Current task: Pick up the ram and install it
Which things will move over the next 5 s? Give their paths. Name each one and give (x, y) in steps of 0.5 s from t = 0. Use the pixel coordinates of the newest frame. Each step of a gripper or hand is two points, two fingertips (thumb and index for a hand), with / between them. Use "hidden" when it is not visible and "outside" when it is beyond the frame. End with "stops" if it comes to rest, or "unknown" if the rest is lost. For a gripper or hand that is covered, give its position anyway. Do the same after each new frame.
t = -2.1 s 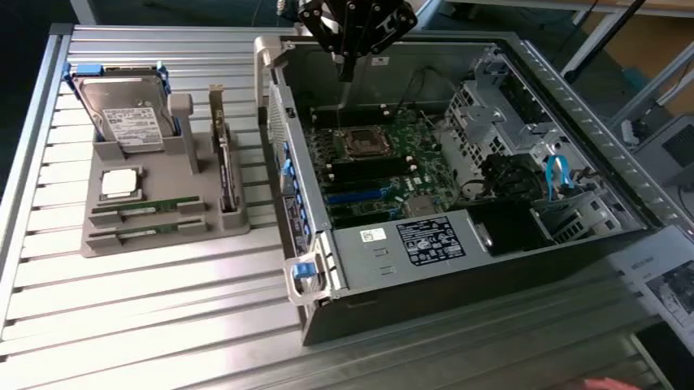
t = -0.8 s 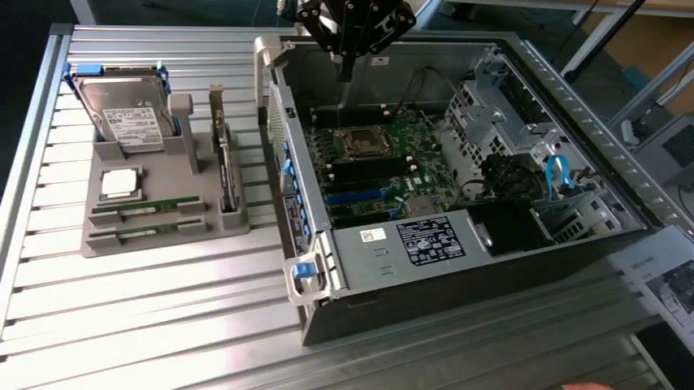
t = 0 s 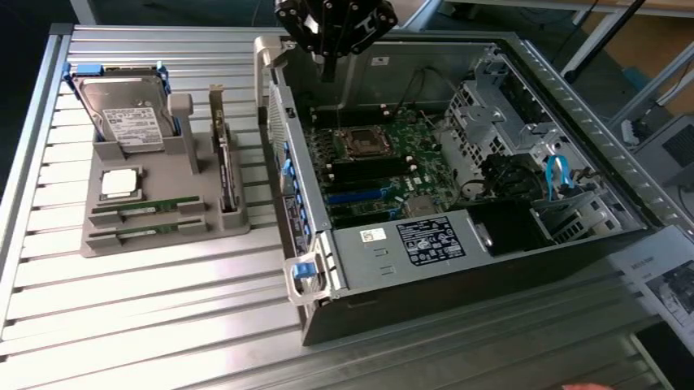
gripper: (299, 119)/(299, 119) (289, 119)/(289, 119) (280, 118)/(280, 118) (271, 118)/(270, 118) (260, 117)/(260, 117) (249, 117)/(249, 117) (237, 117)/(237, 117) (225, 116)/(225, 116) (214, 116)/(213, 116) (202, 115)/(202, 115) (190, 115)/(190, 115)

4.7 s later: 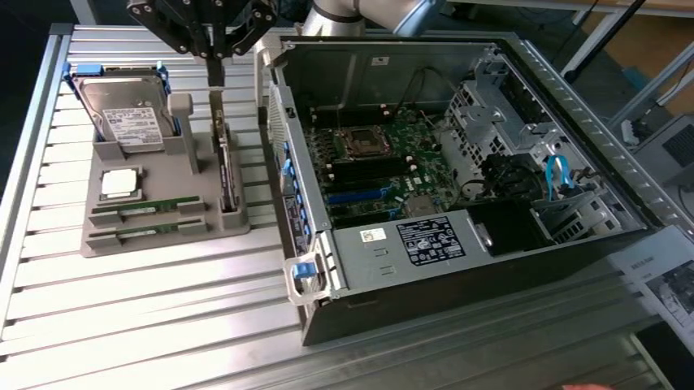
gripper: (197, 115)/(197, 115) (186, 115)/(186, 115) (174, 114)/(174, 114) (164, 114)/(163, 114) (153, 113)/(153, 113) (142, 113)/(142, 113) (131, 112)/(131, 112) stops

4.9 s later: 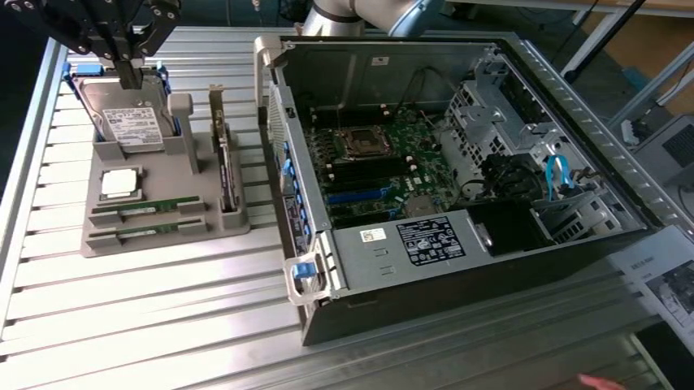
human hand: (600, 388)/(580, 377) (585, 388)/(560, 386) stops

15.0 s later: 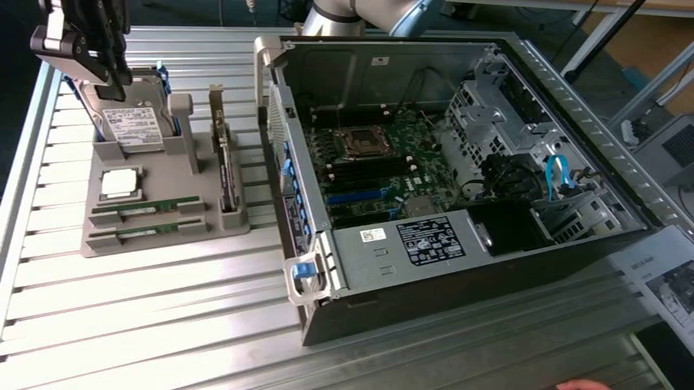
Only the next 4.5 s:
gripper: (116, 110)/(105, 120) (116, 110)/(105, 120) (116, 110)/(105, 120) (115, 110)/(105, 120) (115, 110)/(105, 120) (115, 111)/(106, 121) (117, 115)/(108, 125) (119, 119)/(109, 130) (120, 123)/(111, 134) (122, 128)/(113, 139)

